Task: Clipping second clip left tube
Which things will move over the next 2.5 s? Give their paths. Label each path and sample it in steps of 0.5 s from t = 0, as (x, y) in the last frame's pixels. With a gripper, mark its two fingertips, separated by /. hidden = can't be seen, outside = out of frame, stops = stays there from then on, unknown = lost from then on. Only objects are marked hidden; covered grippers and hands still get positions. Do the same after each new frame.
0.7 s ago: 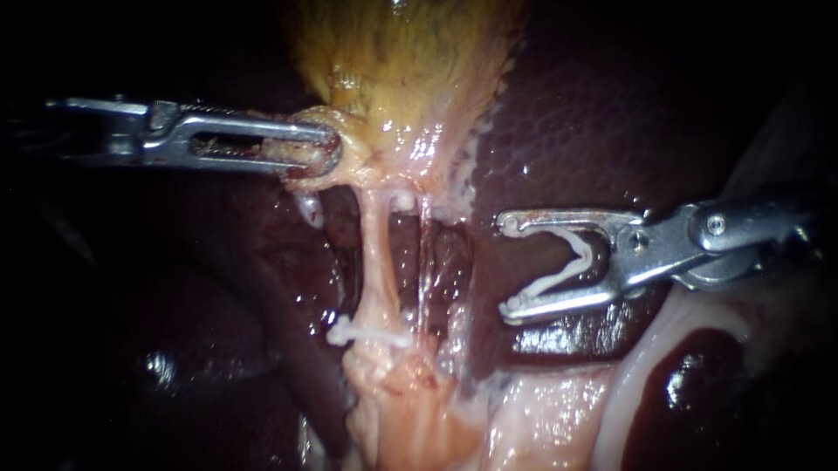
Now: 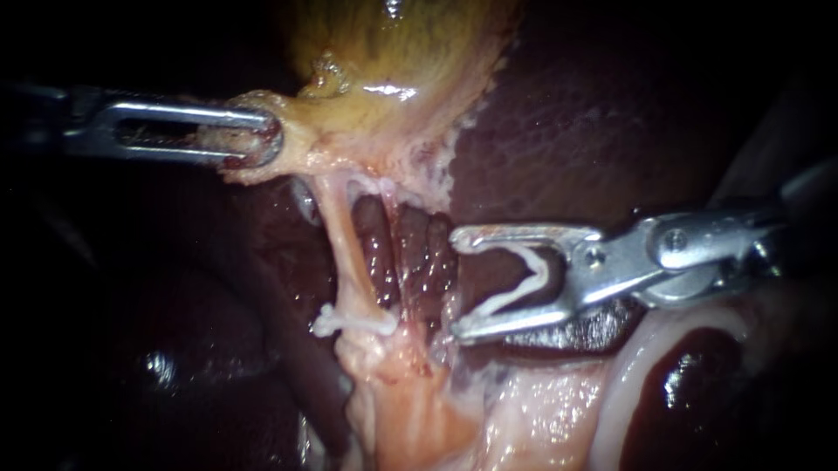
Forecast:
white surgical clip: (505, 281) (422, 302) (377, 306) (345, 339) (337, 349) (329, 343)
pale pink duct: (347, 256) (346, 257) (342, 260) (335, 264) stops
white surgical clip: (355, 322) (354, 321) (349, 326) (342, 338) (338, 345) (335, 344)
right gripper: (453, 237)/(452, 334) (376, 260)/(368, 350) (333, 267)/(323, 353) (293, 306)/(289, 385) (284, 330)/(283, 387) (274, 332)/(276, 356)

